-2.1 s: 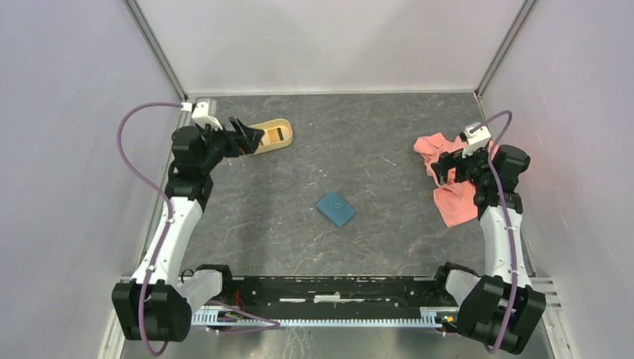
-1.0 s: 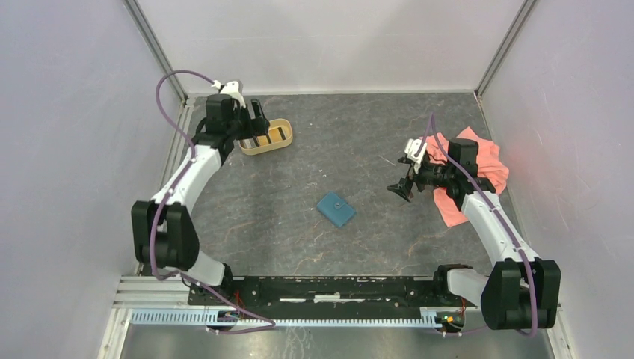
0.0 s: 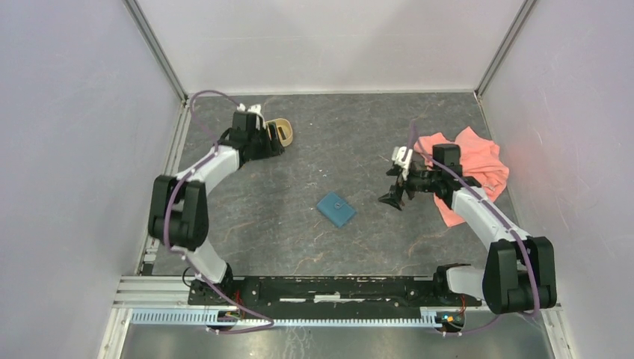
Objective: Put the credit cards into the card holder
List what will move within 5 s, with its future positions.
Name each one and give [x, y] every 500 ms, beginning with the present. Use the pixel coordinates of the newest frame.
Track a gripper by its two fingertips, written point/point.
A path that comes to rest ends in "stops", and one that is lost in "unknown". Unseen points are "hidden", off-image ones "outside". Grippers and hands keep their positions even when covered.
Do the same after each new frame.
blue card holder: [336, 209] [336, 209] [336, 209] [336, 209] [338, 206] [339, 205] [339, 205] [339, 203] [340, 200] [347, 196] [349, 194]
robot's left gripper: [268, 153]/[283, 151] [279, 183]/[289, 179] [303, 198]/[309, 195] [326, 202]/[329, 200] [328, 199]/[328, 199] [330, 197]/[330, 197] [330, 197]/[330, 197] [330, 196]/[330, 196] [329, 196]/[330, 196] [317, 188]/[327, 187] [297, 181]/[314, 180]
robot's right gripper: [377, 199]/[384, 174] [340, 207]/[335, 188] [339, 211]/[337, 200] [338, 206]/[337, 203] [341, 199]/[341, 199] [346, 195]/[347, 190] [339, 206]/[340, 195] [341, 190]/[341, 190] [356, 177]/[356, 177] [370, 189]/[370, 189] [372, 193]/[382, 184]

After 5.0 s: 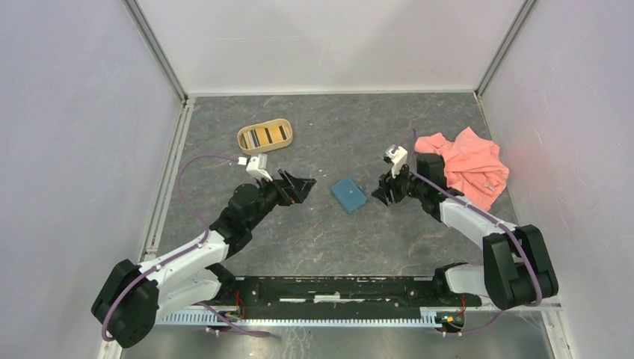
blue card holder: [349, 194] [350, 194] [350, 195] [350, 196] [346, 197] [340, 197] hidden [326, 197] [321, 196] stops
robot's left gripper: [296, 181]/[313, 179] [322, 188]/[338, 185] [358, 193]/[370, 192] [353, 195]/[368, 195] [342, 196]/[355, 197] [328, 199]/[347, 202] [332, 199]/[340, 200] [325, 199]/[325, 199] [308, 200]/[308, 200] [302, 202]/[302, 202] [296, 207]/[296, 207]
robot's right gripper: [371, 193]/[380, 183] [376, 187]/[384, 171] [389, 182]/[399, 167] [390, 183]/[400, 168] [388, 183]/[398, 168] [388, 184]/[397, 169] [386, 186]/[396, 172] [377, 196]/[384, 182] [339, 194]/[346, 175] [330, 199]/[336, 184] [345, 187]/[347, 185]

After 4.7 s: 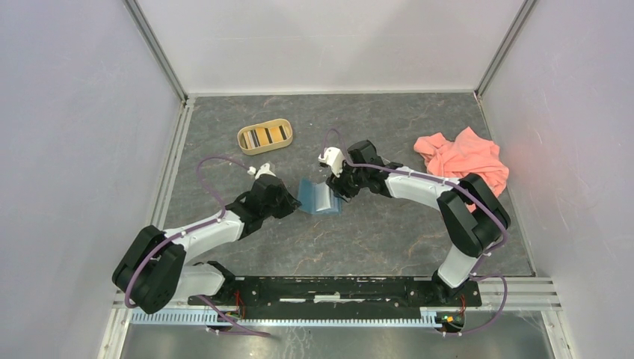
robot's left gripper: [300, 204]/[300, 204] [295, 208]/[295, 208] [295, 213]/[301, 210] [293, 191]/[306, 188] [323, 198]/[337, 196] [316, 199]/[337, 196] [313, 201]/[333, 200] [311, 200]/[328, 199] [308, 201]/[328, 199] [310, 203]/[334, 202] [308, 203]/[326, 202]
robot's right gripper: [335, 194]/[341, 182] [354, 190]/[354, 190] [349, 199]/[355, 185] [339, 193]/[346, 181] [342, 190]/[345, 185] [344, 188]/[344, 187] [345, 187]/[345, 187] [349, 186]/[349, 186] [342, 193]/[346, 186] stops

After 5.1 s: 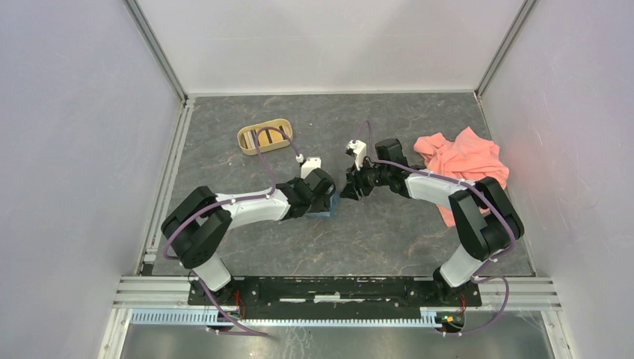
robot's left gripper: [310, 203]/[325, 202] [313, 199]/[318, 198] [305, 196]/[307, 196] [299, 196]/[300, 196] [291, 203]/[292, 203] [293, 210]/[301, 207] [291, 192]/[309, 188] [310, 196]/[316, 194] [304, 203]/[312, 201] [314, 203]/[323, 201] [313, 198]/[324, 195]
robot's right gripper: [340, 194]/[346, 187] [338, 196]/[345, 185] [322, 190]/[331, 180] [326, 191]/[328, 189] [338, 189]/[338, 189] [347, 193]/[349, 191] [346, 194]/[349, 184] [337, 199]/[338, 197] [337, 206]/[338, 204] stops

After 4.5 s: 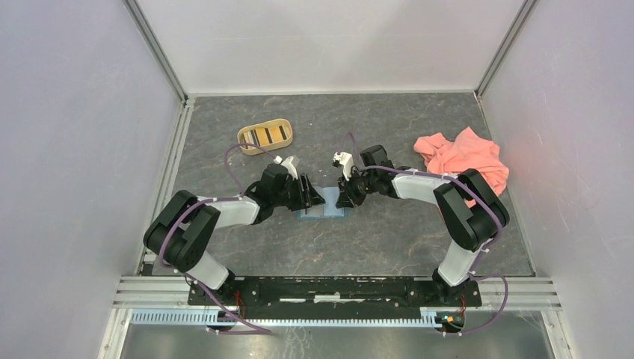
robot's left gripper: [314, 203]/[324, 201] [312, 197]/[323, 195] [305, 198]/[317, 196] [314, 200]/[325, 198] [319, 201]/[329, 199] [328, 202]/[336, 198] [329, 202]/[336, 197] [328, 201]/[335, 196] [314, 182]/[325, 176] [307, 201]/[316, 196] [312, 203]/[320, 197]
robot's right gripper: [337, 205]/[338, 202] [337, 204]/[339, 201] [338, 204]/[339, 201] [337, 205]/[339, 201] [334, 209]/[337, 201] [334, 208]/[334, 200] [327, 212]/[327, 212] [325, 208]/[325, 208] [328, 208]/[328, 208] stops

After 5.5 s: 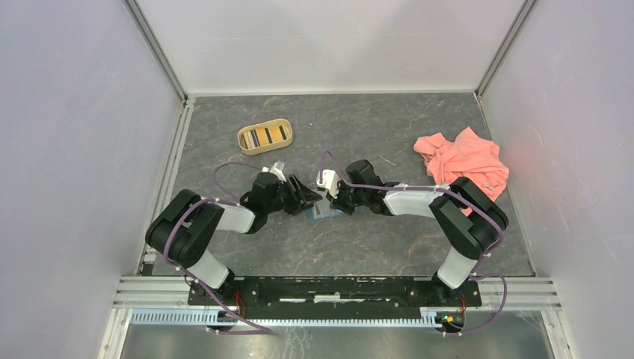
robot's left gripper: [314, 204]/[321, 198] [319, 203]/[324, 199] [337, 195]/[343, 190] [340, 195]/[347, 189] [302, 160]/[315, 155] [254, 127]/[272, 122] [245, 142]/[267, 136] [235, 135]/[258, 131] [240, 135]/[263, 132] [249, 139]/[271, 136] [245, 141]/[267, 137]
robot's right gripper: [330, 206]/[330, 206] [331, 206]/[331, 206] [349, 181]/[351, 176] [346, 187]/[347, 182] [343, 190]/[343, 190] stops

